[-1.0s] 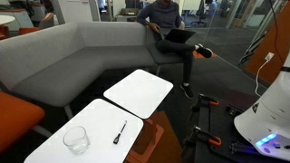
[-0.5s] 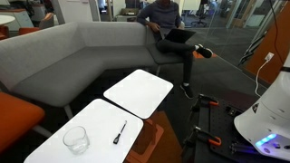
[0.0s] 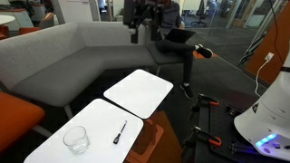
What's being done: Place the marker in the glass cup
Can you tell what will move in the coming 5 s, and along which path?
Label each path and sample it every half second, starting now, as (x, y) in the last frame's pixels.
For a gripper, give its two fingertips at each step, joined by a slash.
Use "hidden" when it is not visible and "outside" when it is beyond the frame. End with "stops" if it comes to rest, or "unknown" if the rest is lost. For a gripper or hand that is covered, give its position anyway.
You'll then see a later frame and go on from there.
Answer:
black and white marker: (120, 132) (120, 132) (120, 132) (120, 132) (120, 132) (120, 132) (120, 132) (117, 129) (114, 125) (112, 117) (111, 102)
gripper: (151, 41)/(134, 44) (126, 80)/(103, 83) (119, 100)/(98, 99) (125, 112)/(108, 106) (136, 119)/(120, 113) (132, 120)/(117, 116) (130, 123)/(116, 119) (126, 126)/(119, 123) (123, 124)/(121, 123) (115, 106)/(113, 106) (108, 88)/(106, 88)

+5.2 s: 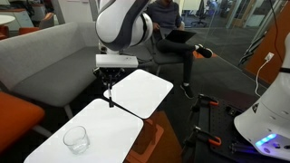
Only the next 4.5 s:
black and white marker: (110, 96) (110, 96) (98, 99) (86, 103) (73, 112) (67, 124) (72, 133) (72, 135) (73, 138) (73, 140)
gripper: (110, 88)/(107, 88) (110, 88)/(107, 88) (100, 89)/(98, 90) (80, 94)/(78, 95) (66, 103)/(64, 105) (56, 119)/(55, 120) (61, 129)/(62, 131) (55, 132)/(56, 133) (61, 137)/(62, 138) (62, 135)/(65, 138)

